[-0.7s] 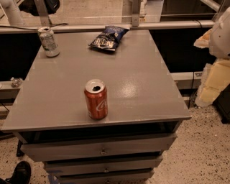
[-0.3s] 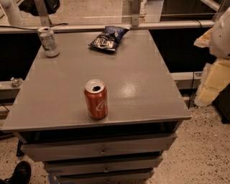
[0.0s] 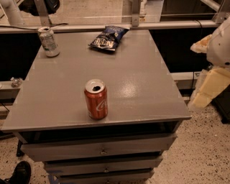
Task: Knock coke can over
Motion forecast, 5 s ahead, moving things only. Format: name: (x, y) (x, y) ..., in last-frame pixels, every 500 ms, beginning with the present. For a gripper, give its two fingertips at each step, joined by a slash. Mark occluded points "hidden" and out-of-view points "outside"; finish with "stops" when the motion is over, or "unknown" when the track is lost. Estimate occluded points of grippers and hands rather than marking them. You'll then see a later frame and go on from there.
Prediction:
red coke can: (96, 100) (96, 100) (96, 100) (96, 100) (96, 100) (96, 100) (100, 97) (105, 93) (114, 79) (122, 64) (117, 70)
robot gripper: (190, 107)/(192, 48) (167, 120)/(173, 64) (141, 120)/(153, 70) (116, 115)/(132, 71) (95, 117)/(114, 73) (83, 119)/(99, 79) (85, 113)/(98, 81) (94, 103)/(103, 80) (105, 87)/(111, 67) (115, 73)/(118, 52) (113, 81)/(111, 60)

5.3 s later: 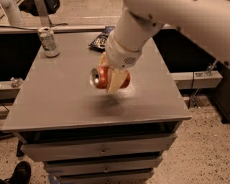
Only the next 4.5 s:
red coke can: (110, 78) (117, 86) (122, 88) (126, 87) (128, 87) stops
robot gripper: (110, 92)/(103, 70) (119, 100)/(113, 79) (125, 102)/(118, 81) (129, 100)/(122, 81) (137, 103)/(119, 74) (144, 106)/(117, 66) (146, 104)/(120, 63) (158, 96)/(132, 53) (174, 87)/(151, 40) (187, 88)/(171, 36)

